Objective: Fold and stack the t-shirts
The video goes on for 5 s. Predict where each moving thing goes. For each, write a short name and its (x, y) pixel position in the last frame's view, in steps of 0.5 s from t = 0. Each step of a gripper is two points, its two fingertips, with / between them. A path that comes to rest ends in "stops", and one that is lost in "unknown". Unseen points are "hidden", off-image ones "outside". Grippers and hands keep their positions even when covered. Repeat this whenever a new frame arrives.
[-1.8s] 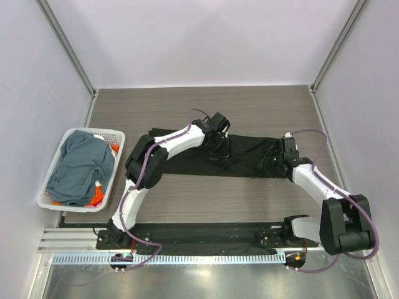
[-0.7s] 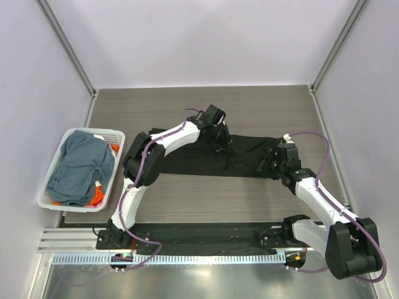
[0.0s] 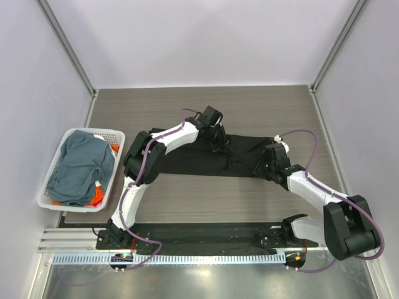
black t-shirt: (215, 155) (215, 155) (215, 155) (215, 155) (223, 144) (229, 136) (230, 140) (231, 150) (229, 157) (232, 155) (237, 150)
robot's left gripper: (232, 153)/(233, 153) (225, 159)/(226, 159) (220, 156)/(222, 155) (206, 145)/(208, 144) (200, 141)/(203, 140) (191, 151)/(194, 151) (191, 177)/(193, 177) (210, 206)/(212, 206) (217, 188)/(221, 189) (195, 163)/(200, 163) (188, 166)/(196, 165)
robot's right gripper: (253, 170)/(258, 173) (256, 172)/(260, 174) (258, 158)/(263, 161) (269, 149)/(273, 151) (275, 130)/(279, 132) (272, 104)/(277, 106) (277, 97)/(284, 101) (278, 120)/(285, 125) (282, 118)/(288, 123) (285, 115)/(285, 115) (279, 100)/(282, 103)

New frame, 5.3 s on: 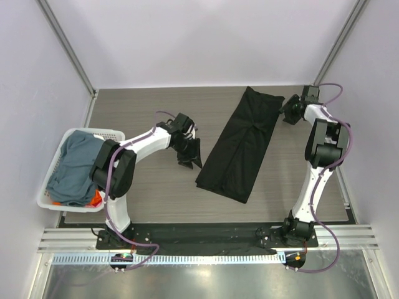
black t-shirt: (241, 147) (240, 150) (239, 157) (239, 159) (239, 159) (236, 157) (224, 152) stops
robot's left gripper: (194, 168)/(202, 167) (199, 182)/(200, 182) (202, 203)/(204, 203) (198, 191)/(204, 190) (193, 186)/(199, 186) (190, 186)/(198, 185) (183, 186)/(191, 185) (180, 185)/(187, 184) (184, 177)/(191, 176) (183, 181)/(191, 180) (183, 183)/(191, 182)
robot's right gripper: (278, 113)/(284, 120) (272, 114)/(279, 121) (228, 117)/(236, 119) (221, 120)/(227, 122) (225, 123)/(230, 125) (222, 123)/(222, 123) (201, 120)/(201, 120) (205, 119)/(211, 120) (217, 174)/(224, 174) (218, 195)/(223, 194) (223, 196)/(223, 196)

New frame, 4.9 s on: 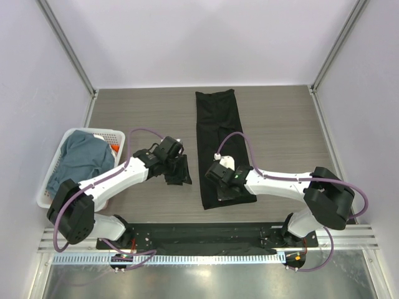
black t-shirt: (223, 151) (223, 151) (223, 151) (223, 151) (223, 151) (223, 151) (221, 151) (221, 151) (221, 151) (220, 145) (219, 133)
robot's left gripper: (183, 183)/(191, 182) (183, 184)/(191, 183) (191, 191)/(199, 190) (196, 197)/(203, 196) (197, 202)/(205, 200) (202, 202)/(202, 202) (194, 200)/(197, 199) (193, 202)/(200, 201) (199, 202)/(199, 202) (202, 181)/(202, 181) (201, 146)/(201, 146)
robot's right gripper: (222, 197)/(222, 197) (224, 196)/(227, 195) (225, 188)/(226, 188) (232, 197)/(232, 197) (229, 195)/(232, 194) (248, 189)/(255, 190) (247, 197)/(254, 199) (250, 200)/(250, 200) (250, 199)/(250, 199) (244, 179)/(244, 179) (237, 143)/(237, 143)

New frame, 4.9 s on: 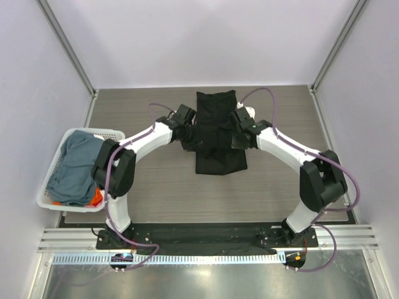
black t-shirt: (219, 134) (218, 127) (218, 125) (218, 122) stops
robot's left gripper: (201, 150)/(201, 150) (197, 127)/(197, 127) (199, 124)/(199, 124) (200, 119)/(200, 119) (199, 116)/(199, 115) (191, 111)/(194, 109) (202, 117)/(205, 115) (202, 110)/(205, 108) (193, 111)/(197, 109) (195, 140)/(199, 137) (198, 147)/(201, 145)
robot's right gripper: (238, 146)/(238, 146) (238, 128)/(238, 128) (238, 120)/(238, 120) (238, 116)/(238, 116) (239, 113)/(239, 113) (239, 109)/(244, 110) (236, 111)/(238, 112) (233, 107)/(235, 108) (236, 113)/(243, 114) (239, 136)/(245, 137) (240, 144)/(245, 145)

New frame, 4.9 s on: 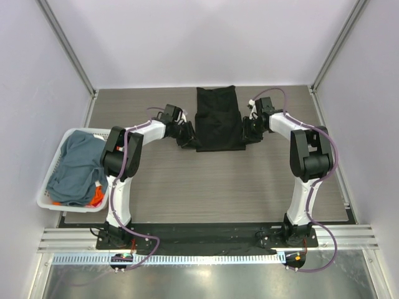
black t-shirt: (219, 120) (220, 129) (224, 147) stops
robot's left gripper: (197, 147)/(201, 145) (196, 156)/(196, 156) (187, 169)/(191, 167) (207, 149)/(210, 148) (205, 142)/(208, 141) (201, 139)/(206, 137) (193, 175)/(200, 173) (198, 180)/(202, 178) (199, 184)/(202, 183) (198, 182)/(202, 180) (198, 180)/(198, 180)
robot's right gripper: (240, 142)/(245, 143) (244, 157)/(244, 157) (250, 173)/(255, 175) (246, 151)/(247, 151) (246, 142)/(247, 142) (245, 139)/(251, 141) (250, 180)/(257, 182) (247, 182)/(254, 184) (248, 181)/(252, 183) (248, 181)/(253, 183) (251, 182)/(251, 182)

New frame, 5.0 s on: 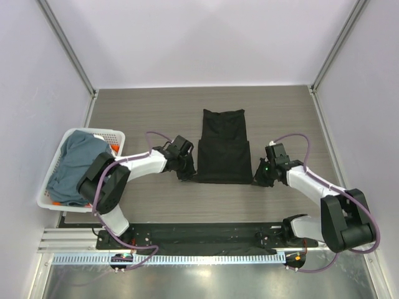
black t-shirt: (224, 148) (224, 150) (223, 151) (225, 146) (222, 138) (221, 136) stops
robot's left gripper: (198, 180)/(198, 180) (200, 187)/(200, 187) (202, 171)/(202, 171) (200, 132)/(200, 132) (200, 119)/(200, 119) (194, 113)/(197, 112) (202, 121)/(204, 121) (199, 122)/(201, 122) (197, 119)/(200, 117) (201, 135)/(204, 134) (201, 151)/(204, 150)
robot's right gripper: (252, 183)/(252, 183) (259, 182)/(259, 182) (259, 166)/(259, 166) (250, 126)/(250, 126) (239, 117)/(239, 117) (241, 113)/(245, 114) (240, 116)/(246, 117) (241, 117)/(242, 117) (243, 114)/(246, 115) (240, 123)/(246, 124) (243, 145)/(247, 145)

